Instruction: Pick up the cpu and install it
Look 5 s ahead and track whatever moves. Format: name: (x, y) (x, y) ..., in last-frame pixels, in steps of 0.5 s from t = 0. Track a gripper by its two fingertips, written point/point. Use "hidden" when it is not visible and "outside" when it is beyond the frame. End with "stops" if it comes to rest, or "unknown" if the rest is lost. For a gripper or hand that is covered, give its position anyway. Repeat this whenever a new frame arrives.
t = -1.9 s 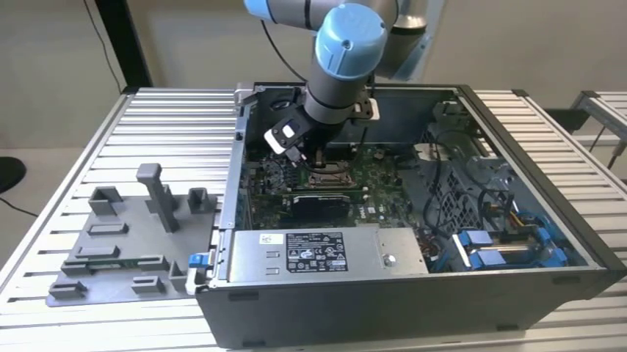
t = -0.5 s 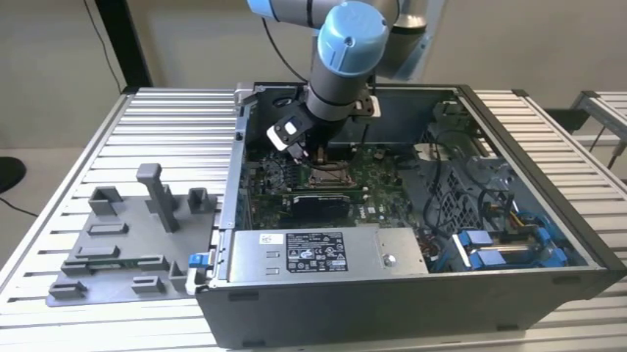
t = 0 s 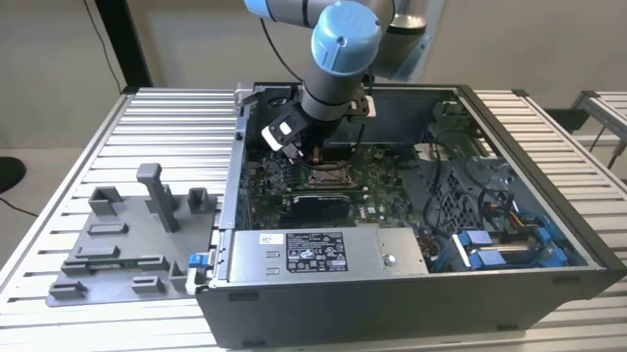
metal CPU socket lever: (319, 151) (319, 151) (319, 151) (320, 152) (322, 152) (324, 154) (325, 154) (327, 155) stops
gripper: (304, 155)/(304, 155) (305, 155)/(305, 155) (306, 156)/(306, 156) (308, 156)/(308, 156) (311, 156)/(311, 156) (314, 156)/(314, 156) (317, 156)/(317, 156) (321, 156)/(321, 156) (325, 156)/(325, 156) (331, 156)/(331, 156) (336, 156)/(336, 156)

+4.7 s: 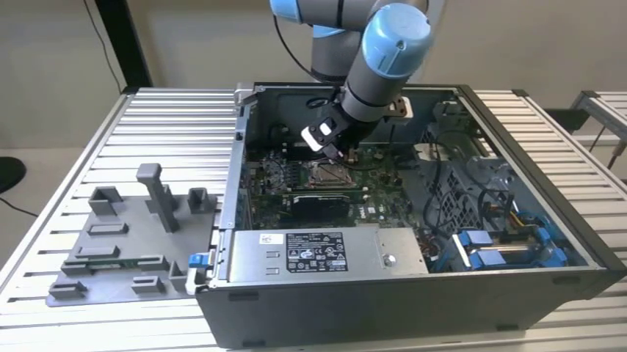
gripper: (333, 156)/(333, 156) (337, 156)/(337, 156) (339, 156)/(339, 156) (339, 154)/(339, 154) (336, 148)/(336, 148) (331, 143)/(331, 143) (321, 138)/(321, 138) (309, 137)/(309, 137) (305, 142)/(305, 142) (305, 148)/(305, 148) (307, 151)/(307, 151)

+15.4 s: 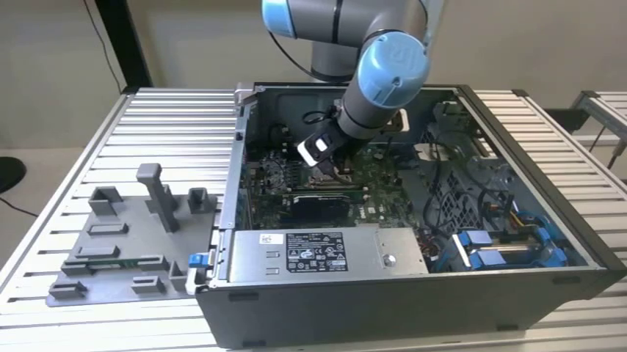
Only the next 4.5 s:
gripper: (330, 158)/(330, 158) (332, 157)/(332, 157) (332, 157)/(332, 157) (331, 153)/(331, 153) (321, 146)/(321, 146) (310, 144)/(310, 144) (303, 146)/(303, 146) (303, 150)/(303, 150) (306, 153)/(306, 153) (307, 154)/(307, 154)

